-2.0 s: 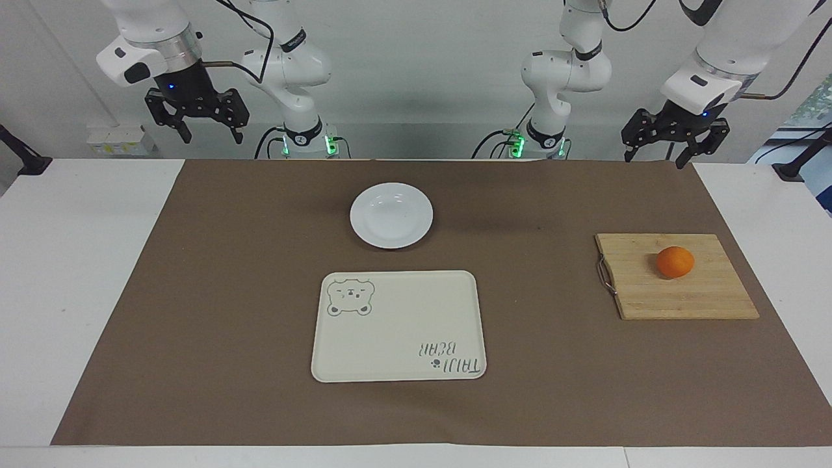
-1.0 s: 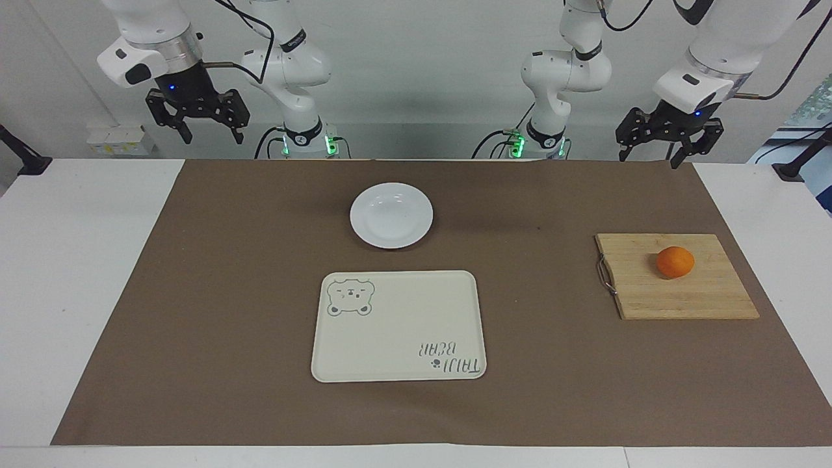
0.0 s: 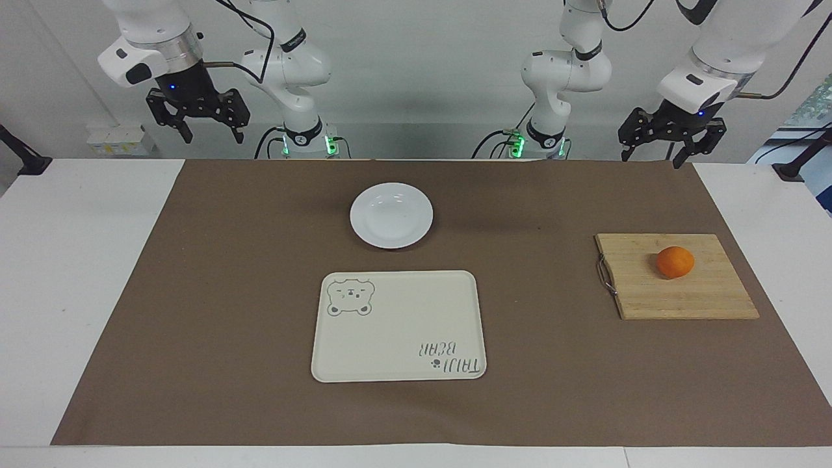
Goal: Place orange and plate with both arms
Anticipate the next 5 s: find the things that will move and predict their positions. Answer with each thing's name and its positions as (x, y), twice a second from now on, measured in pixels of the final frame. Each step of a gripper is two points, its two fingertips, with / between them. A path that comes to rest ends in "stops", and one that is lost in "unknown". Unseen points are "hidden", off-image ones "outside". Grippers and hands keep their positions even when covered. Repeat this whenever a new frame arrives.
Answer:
orange: (675, 261) (675, 261) (675, 261) (675, 261) (675, 261) (675, 261) (675, 261) (674, 261) (672, 259) (675, 257) (575, 256)
robot's left gripper: (628, 158)/(676, 164) (627, 158)/(675, 164) (647, 172)/(693, 178) (679, 208)/(724, 214) (688, 249)/(731, 255) (673, 266)/(712, 271) (665, 269)/(701, 274) (660, 270)/(695, 275) (657, 265)/(685, 270) (646, 263)/(676, 270) (561, 263)/(590, 267)

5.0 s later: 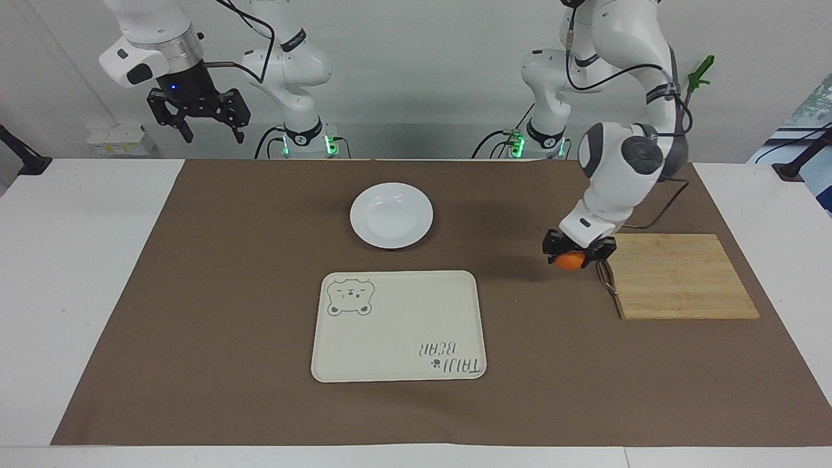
orange: (569, 256) (494, 235) (440, 215) (405, 216) (397, 220) (397, 225) stops
robot's left gripper: (554, 263)/(584, 266) (456, 236)/(485, 237) (400, 217)/(427, 219) (386, 223)/(412, 226) (378, 219)/(409, 223) (379, 220)/(412, 224) (440, 221)/(476, 224) (537, 233)/(578, 238) (621, 189)/(668, 196) (659, 164)/(712, 171) (649, 172)/(699, 181)
robot's right gripper: (192, 139)/(239, 139) (192, 139)/(239, 140) (192, 139)/(239, 140) (192, 139)/(239, 140) (192, 139)/(239, 140) (192, 139)/(240, 140) (205, 147)/(251, 145) (238, 176)/(278, 170) (275, 200)/(308, 189) (306, 215)/(334, 200) (329, 221)/(352, 206)

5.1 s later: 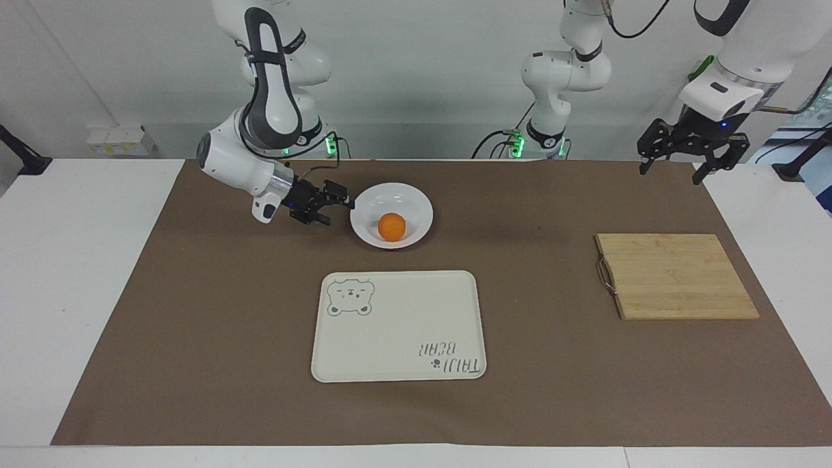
orange: (391, 227) (391, 227) (391, 227) (391, 227) (391, 227) (391, 227) (395, 227) (402, 227) (411, 223) (420, 215) (425, 211)
robot's right gripper: (331, 222)/(353, 207) (339, 223)/(360, 209) (345, 220)/(365, 207) (353, 216)/(372, 204) (353, 216)/(372, 205) (360, 214)/(371, 208) (363, 214)/(366, 212) (365, 213)/(366, 213) (366, 217)/(368, 216) stops

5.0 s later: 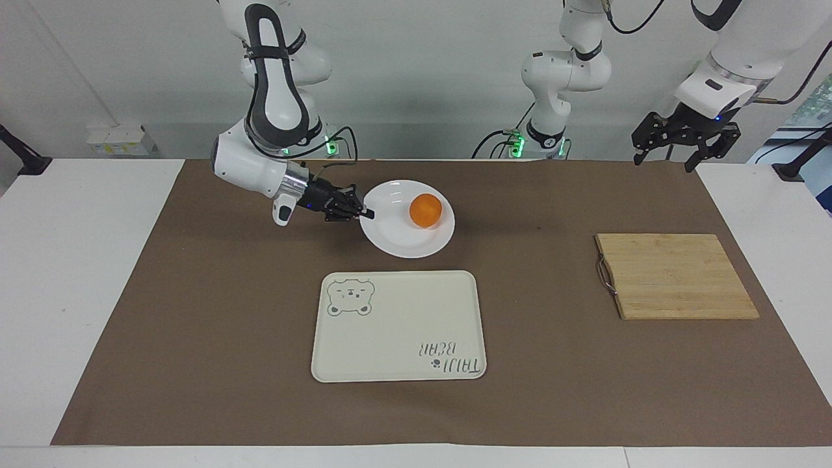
orange: (425, 211) (419, 250) (410, 294) (413, 311) (421, 312) (427, 310) (423, 306) stops
white plate: (407, 218) (398, 257) (387, 300) (390, 318) (399, 319) stops
robot's right gripper: (372, 218)/(373, 217) (359, 251)/(360, 250) (350, 297)/(351, 296) (365, 313)/(366, 312) (370, 310)/(371, 310) (368, 309)/(369, 308) (360, 309)/(372, 306) (338, 309)/(363, 300) (314, 303)/(346, 292) (283, 275)/(322, 272) (266, 240)/(305, 243)

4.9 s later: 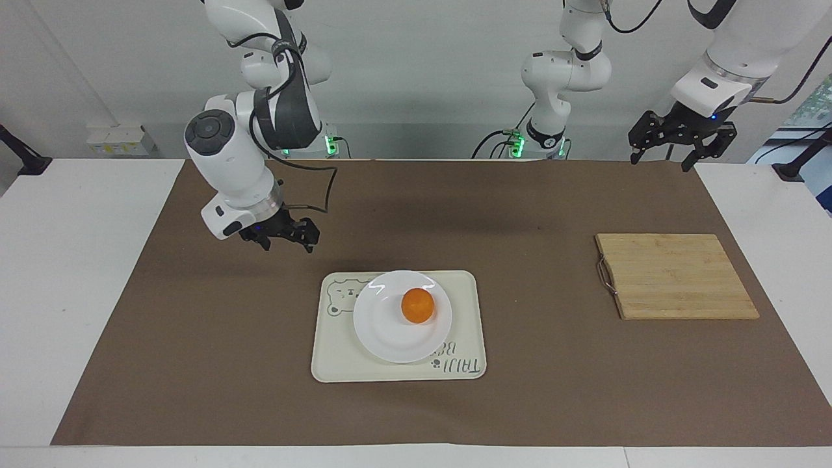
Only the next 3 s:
robot's right gripper: (269, 247)/(308, 249) (238, 225)/(277, 231) (211, 210)/(251, 215) (193, 169)/(239, 172) (193, 148)/(240, 150) stops

